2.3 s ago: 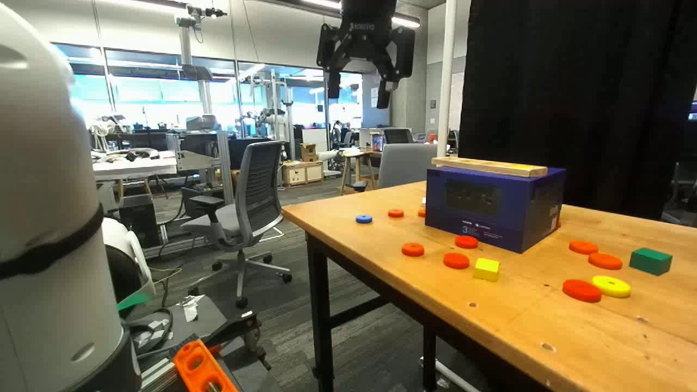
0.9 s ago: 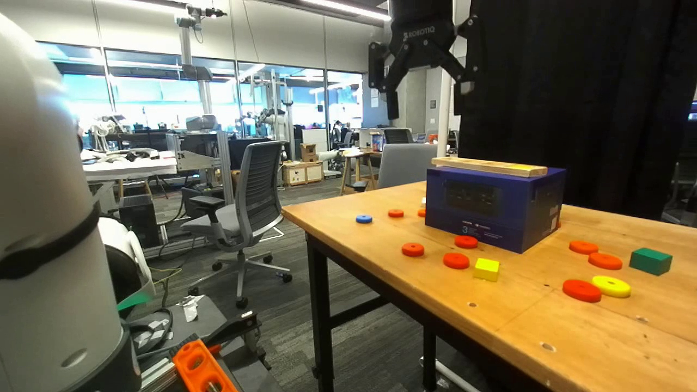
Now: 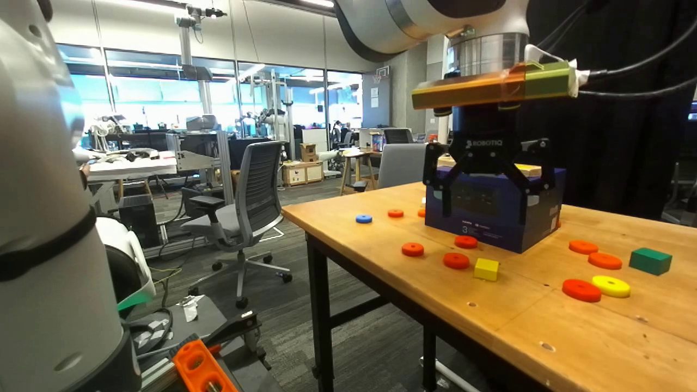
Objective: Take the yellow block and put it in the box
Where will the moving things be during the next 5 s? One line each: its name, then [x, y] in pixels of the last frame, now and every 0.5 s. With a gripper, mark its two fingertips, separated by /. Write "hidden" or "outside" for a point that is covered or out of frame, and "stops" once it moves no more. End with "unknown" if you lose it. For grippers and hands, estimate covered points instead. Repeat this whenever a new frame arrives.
yellow block: [487, 269] [487, 269] [487, 269] [487, 269] [494, 264] [504, 257] [510, 199] [480, 133] [466, 98] [466, 110] [474, 129]
red disc: [456, 260] [458, 261] [460, 261] [462, 261] [467, 262] [472, 263] stops
gripper: [518, 223]/[448, 216] [527, 252]/[457, 239] [531, 273]/[464, 254] [519, 280]/[465, 263] [506, 275]/[481, 267] [517, 264]/[491, 257] [526, 204]/[498, 200] [496, 135]/[472, 134] [481, 101]/[461, 100] [479, 114]/[462, 111] [487, 133]/[471, 128]

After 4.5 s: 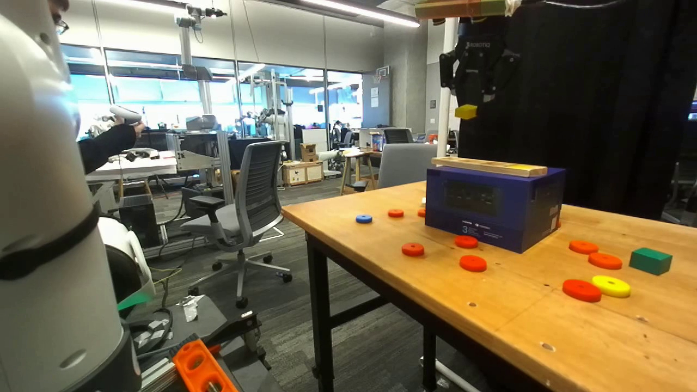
yellow block: [466, 111] [475, 130] [481, 144] [485, 152] [491, 159] [497, 166] stops
gripper: [479, 115]/[462, 112] [488, 134]/[472, 130] [495, 151]/[479, 146] [497, 157]/[481, 152] [505, 163]/[489, 157] [514, 163]/[485, 153] [526, 144]/[484, 132] [551, 87]/[498, 86] [556, 96]/[492, 94] [516, 138]/[451, 131] [474, 136]/[414, 133]

